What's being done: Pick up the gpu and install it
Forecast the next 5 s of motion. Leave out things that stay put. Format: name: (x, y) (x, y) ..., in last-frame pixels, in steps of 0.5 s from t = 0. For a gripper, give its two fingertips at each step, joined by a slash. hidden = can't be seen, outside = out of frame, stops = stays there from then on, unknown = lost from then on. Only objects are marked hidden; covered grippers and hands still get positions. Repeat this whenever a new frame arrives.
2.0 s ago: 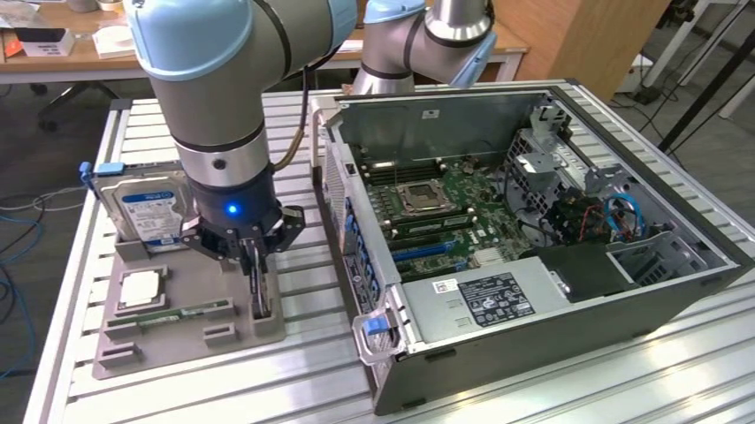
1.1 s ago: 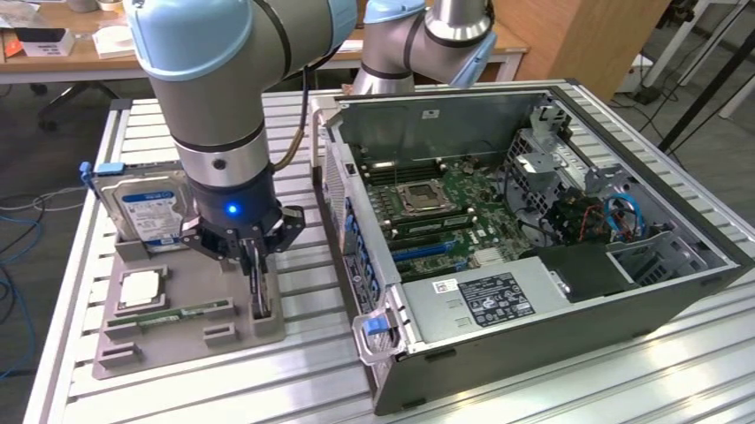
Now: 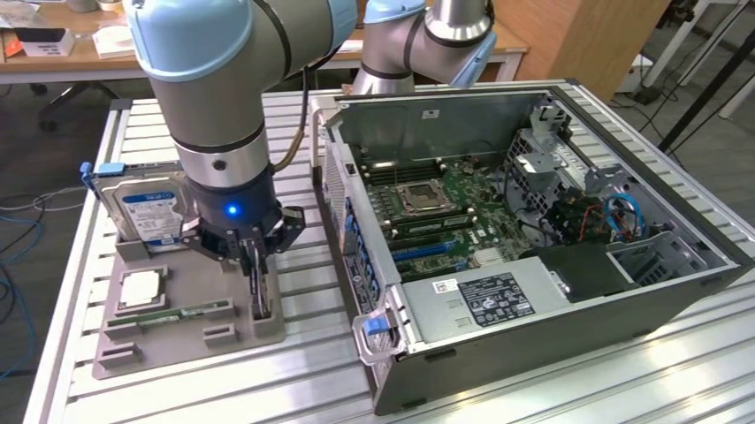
graphics card: (256, 274) (256, 274) (256, 271) (255, 267) (254, 264) (254, 262) (253, 261) (253, 259) (251, 252) (249, 241) (246, 229)
gripper: (263, 270)/(250, 272) (263, 270)/(250, 272) (263, 267)/(249, 269) (262, 264)/(248, 265) (261, 260)/(247, 262) (261, 257)/(247, 259) (261, 257)/(247, 259) (260, 256)/(247, 257) (259, 249)/(245, 250) (257, 237)/(242, 238) (255, 224)/(239, 225)

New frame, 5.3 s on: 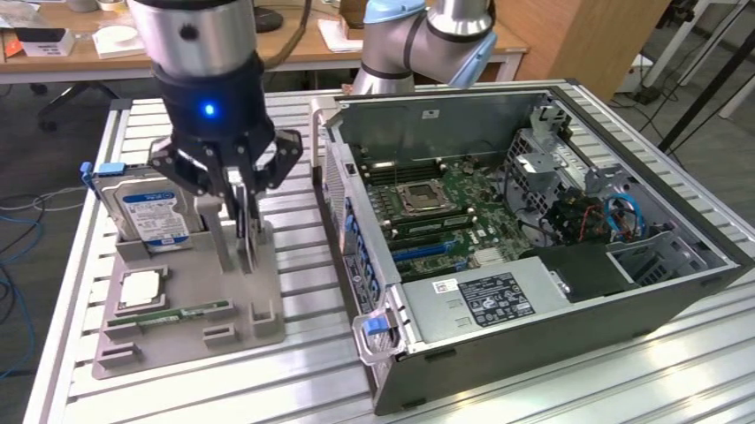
graphics card: (244, 221) (240, 207) (237, 193) (234, 180) (232, 171) (232, 170) (232, 170) (232, 170) (234, 169) (237, 168) (240, 168)
gripper: (253, 215)/(237, 217) (250, 201)/(234, 202) (247, 185)/(230, 186) (244, 167)/(227, 169) (242, 152)/(223, 154) (242, 152)/(223, 154) (242, 152)/(223, 154) (242, 152)/(223, 154) (242, 152)/(224, 153) (245, 152)/(226, 153) (248, 151)/(230, 153)

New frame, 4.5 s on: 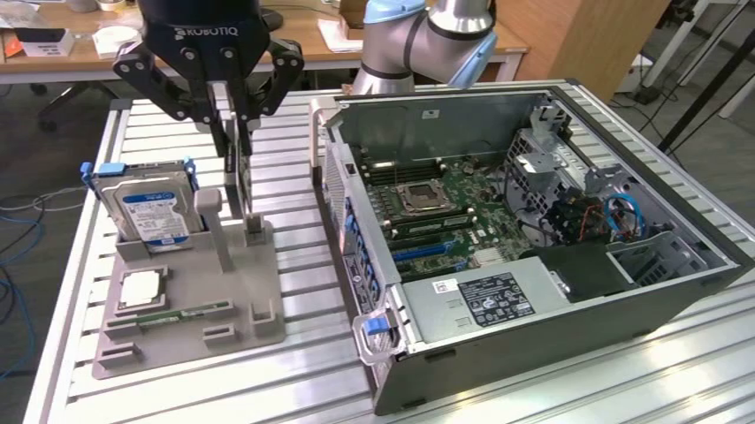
graphics card: (237, 168) (240, 168) (245, 168) (248, 168) (252, 168) (255, 167) (258, 167) (261, 166) (264, 166) (268, 166) (271, 165)
gripper: (245, 152)/(226, 153) (248, 151)/(230, 153) (253, 151)/(235, 152) (257, 151)/(239, 152) (260, 150)/(242, 151) (263, 150)/(245, 151) (266, 150)/(248, 151) (269, 149)/(251, 151) (272, 149)/(254, 150) (275, 149)/(258, 150) (279, 148)/(261, 150)

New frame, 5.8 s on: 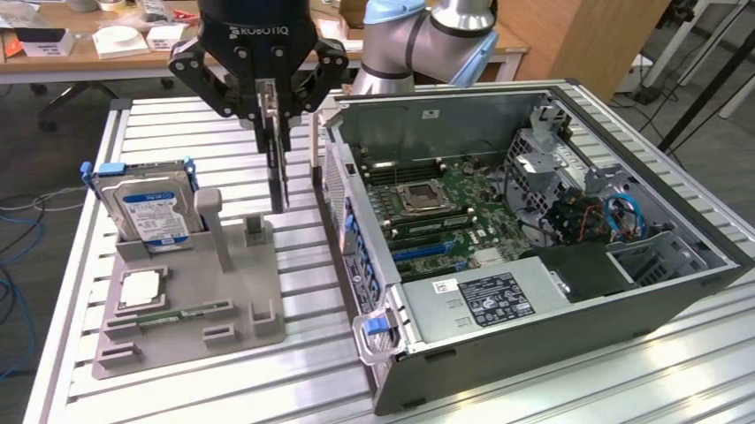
graphics card: (276, 165) (279, 164) (282, 164) (285, 164) (289, 164) (292, 163) (294, 163) (296, 163) stops
gripper: (283, 148)/(266, 149) (286, 148)/(269, 149) (289, 147)/(272, 149) (292, 147)/(274, 148) (295, 147)/(278, 148) (298, 146)/(281, 148) (300, 146)/(283, 147) stops

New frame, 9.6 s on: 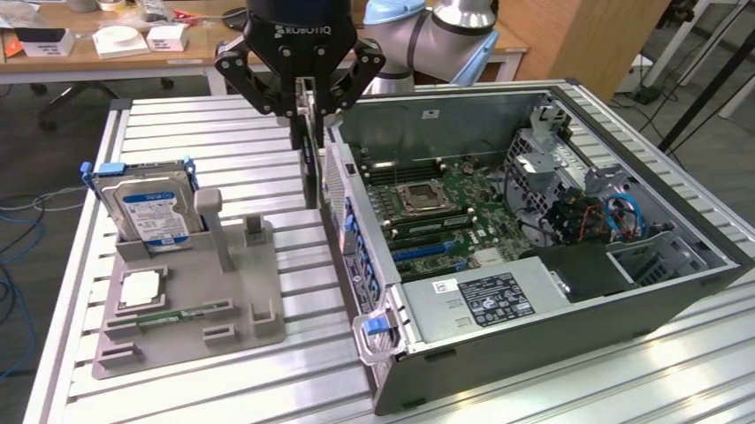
graphics card: (310, 161) (312, 161) (314, 161) (316, 160) (318, 160) (319, 160) (321, 160) (324, 160) (327, 160) stops
gripper: (316, 145)/(299, 146) (318, 144)/(301, 146) (319, 144)/(303, 145) (321, 144)/(304, 145) (323, 144)/(306, 145) (325, 144)/(308, 145) (327, 144)/(310, 145) (329, 143)/(312, 144) (331, 143)/(315, 144) stops

